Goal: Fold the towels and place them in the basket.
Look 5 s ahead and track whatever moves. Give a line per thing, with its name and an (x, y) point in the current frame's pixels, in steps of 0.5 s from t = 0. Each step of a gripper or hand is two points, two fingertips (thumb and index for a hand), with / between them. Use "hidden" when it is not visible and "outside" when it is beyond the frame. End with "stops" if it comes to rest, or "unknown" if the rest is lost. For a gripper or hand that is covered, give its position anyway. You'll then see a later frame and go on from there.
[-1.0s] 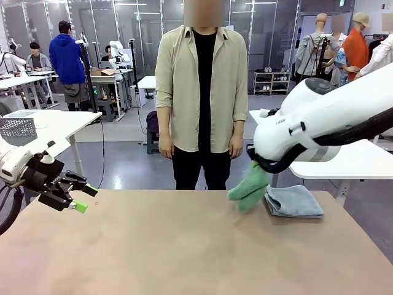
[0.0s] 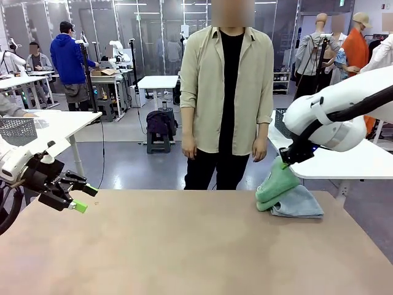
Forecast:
green towel: (277, 186) (282, 189) (288, 193) (290, 195) (290, 195) (290, 195) (290, 195) (288, 194) (282, 183) (277, 149) (280, 128)
blue-grey towel: (294, 202) (294, 202) (294, 202) (294, 202) (294, 202) (294, 202) (294, 202) (293, 201) (288, 191) (284, 153) (285, 132)
hand on the left: (196, 155)/(193, 160) (194, 159)/(192, 163) (192, 162)/(190, 166) (180, 167)/(178, 172) (174, 174)/(172, 179) (190, 178)/(187, 184) (200, 182)/(196, 188) (189, 183)/(185, 189) (187, 182)/(185, 189) (234, 161)/(236, 173) (266, 141)/(269, 153)
hand on the right: (254, 157)/(255, 162) (252, 158)/(254, 162) (251, 158)/(252, 163) (242, 161)/(244, 166) (240, 167)/(242, 172) (254, 173)/(257, 178) (274, 178)/(278, 184) (304, 179)/(315, 185) (288, 179)/(302, 181) (280, 138)/(290, 137) (281, 115)/(289, 115)
robot's left gripper: (85, 209)/(95, 193) (85, 209)/(95, 193) (85, 209)/(95, 193) (85, 209)/(95, 193) (85, 209)/(96, 193) (85, 209)/(96, 193) (85, 209)/(96, 193) (85, 209)/(96, 193) (85, 209)/(96, 193) (85, 209)/(96, 193) (85, 192)/(92, 184)
robot's right gripper: (282, 167)/(282, 167) (303, 169)/(301, 169) (317, 175)/(304, 176) (337, 152)/(324, 154) outside/(380, 142) outside/(383, 148) outside/(384, 146) outside/(384, 146) outside/(384, 146) outside/(384, 146) outside/(384, 126)

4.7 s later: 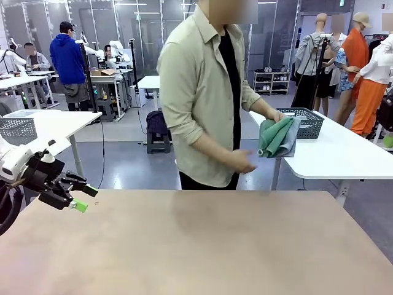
green towel: (275, 136) (284, 122) (293, 109) (298, 107) (299, 116) (298, 121) stops
blue-grey towel: (282, 138) (286, 127) (291, 116) (295, 115) hidden hidden hidden hidden hidden hidden hidden
hand on the left: (253, 152)/(257, 167) (274, 133)/(277, 144) (295, 115)/(298, 121) (306, 108)/(308, 113) (307, 113)/(309, 118) (306, 116)/(308, 122) (298, 121)/(299, 128) (284, 136)/(280, 143) (269, 146)/(265, 153) (243, 157)/(238, 163) (221, 171)/(216, 178)
hand on the right: (277, 121)/(286, 119) (284, 111)/(291, 112) (290, 102)/(297, 105) (293, 98)/(299, 104) outside outside outside (278, 104)/(282, 101) (270, 105)/(274, 102) outside outside
robot's left gripper: (85, 209)/(96, 193) (85, 190)/(91, 183) (85, 190)/(91, 183) (84, 186)/(90, 182) (77, 165)/(80, 175) (53, 108)/(54, 137) (34, 97)/(39, 128) (31, 96)/(37, 126) (29, 93)/(36, 123) stops
robot's right gripper: outside/(384, 145) outside/(387, 110) outside/(385, 101) (387, 123)/(380, 102) (386, 124)/(382, 102) (388, 121)/(385, 99) (387, 115)/(388, 86) (392, 119)/outside stops

